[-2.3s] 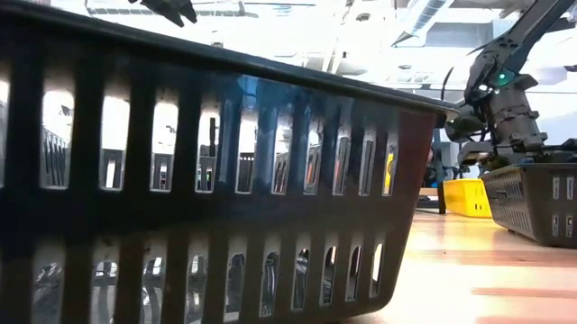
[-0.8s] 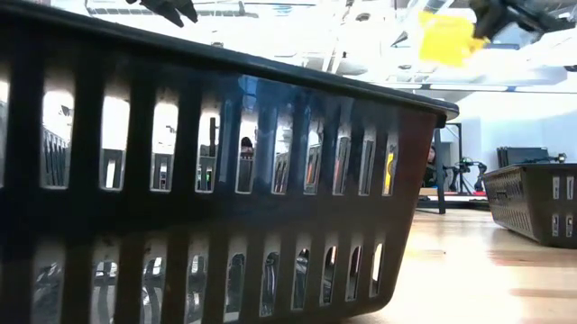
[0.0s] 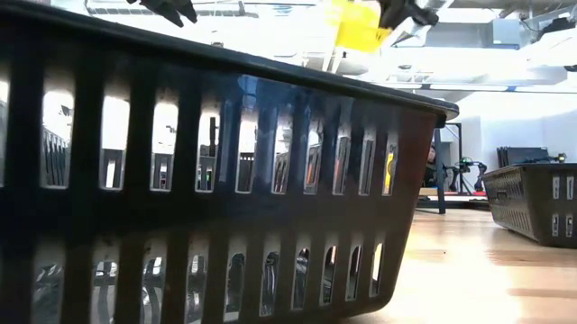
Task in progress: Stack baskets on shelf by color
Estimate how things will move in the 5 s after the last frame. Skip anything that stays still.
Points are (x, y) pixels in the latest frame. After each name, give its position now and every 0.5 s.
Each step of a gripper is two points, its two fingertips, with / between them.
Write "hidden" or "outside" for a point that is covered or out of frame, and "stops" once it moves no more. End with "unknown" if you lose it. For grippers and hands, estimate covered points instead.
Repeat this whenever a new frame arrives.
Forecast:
yellow plastic basket: (360, 24) (344, 45) (398, 45) (394, 40) (348, 50) (368, 79) hidden hidden (386, 167) stops
robot's left gripper: (184, 22)/(196, 18) (185, 22)/(196, 18) (184, 22)/(196, 18) (184, 22)/(196, 18) (183, 33)/(195, 31) stops
robot's right gripper: (376, 41)/(376, 41) (355, 59)/(355, 59) (415, 63)/(415, 63) (410, 44)/(410, 44) (362, 66)/(362, 66) (381, 96)/(381, 96) (399, 129)/(399, 129) (399, 125)/(400, 126) (403, 143)/(403, 143) (407, 152)/(408, 152) (400, 152)/(407, 153)

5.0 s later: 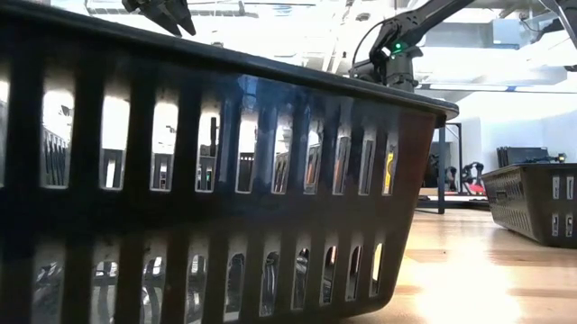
robot's left gripper: (183, 32)/(195, 31) (183, 32)/(195, 30) (183, 32)/(195, 30) (182, 33)/(194, 31) (183, 36)/(194, 32) (162, 46)/(174, 44) (166, 44)/(179, 41) stops
robot's right gripper: (400, 152)/(407, 153) (397, 137)/(413, 139) (344, 51)/(355, 61) outside/(361, 0) outside/(297, 20) outside/(344, 12) outside outside outside outside outside

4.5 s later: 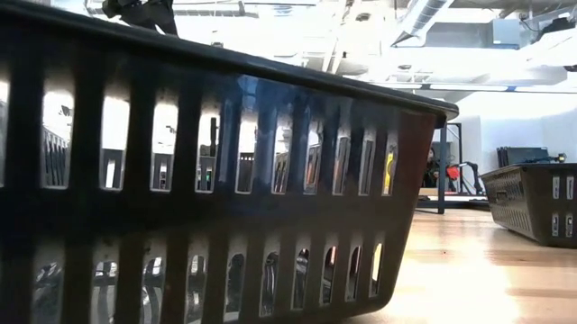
robot's right gripper: outside outside outside outside outside outside outside outside outside outside (332, 72)/(332, 72)

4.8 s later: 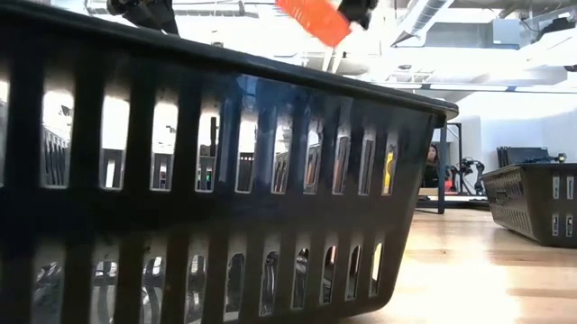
orange plastic basket: (313, 14) (307, 65) (302, 115) (305, 121) (308, 126) (311, 131) stops
robot's right gripper: (327, 27)/(327, 27) (323, 103)/(323, 103) (310, 107)/(310, 107) (317, 134)/(317, 134) (322, 134)/(322, 134) (319, 132)/(319, 132) (322, 132)/(321, 132) (315, 131)/(314, 132) (318, 112)/(317, 112) (315, 103)/(314, 104) (317, 136)/(317, 136)

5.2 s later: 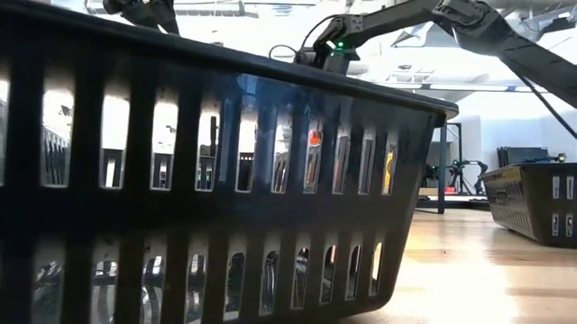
robot's right gripper: (313, 142)/(313, 142) (318, 128)/(318, 128) (314, 109)/(314, 110) (324, 137)/(324, 137) (318, 127)/(317, 127) (317, 126)/(315, 125) (315, 121)/(313, 119) (318, 124)/(317, 123) (316, 126)/(315, 125) (313, 135)/(313, 134) (316, 143)/(316, 143)

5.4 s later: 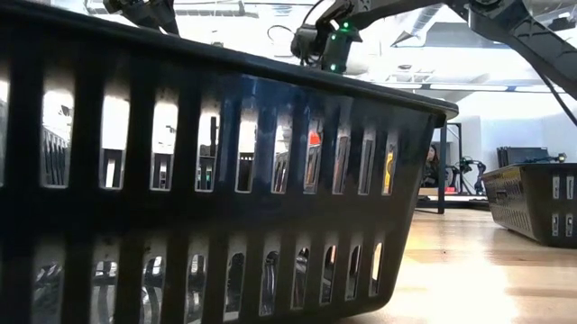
orange plastic basket: (311, 135) (306, 135) (304, 137) (303, 139) (305, 144) (307, 149) stops
robot's left gripper: (166, 38)/(180, 37) (166, 38)/(180, 37) (166, 38)/(180, 37) (166, 39)/(180, 37) (166, 38)/(180, 37) (166, 38)/(180, 37) (166, 39)/(180, 37) (183, 83)/(192, 78) (217, 137)/(223, 122) (212, 71)/(222, 46) (198, 68)/(207, 46)
robot's right gripper: (312, 129)/(312, 129) (316, 120)/(316, 120) (317, 127)/(317, 127) (311, 145)/(311, 145) (317, 154)/(317, 154) (313, 155)/(313, 157) (306, 119)/(306, 121) (330, 31)/(332, 34) outside outside/(347, 3) outside

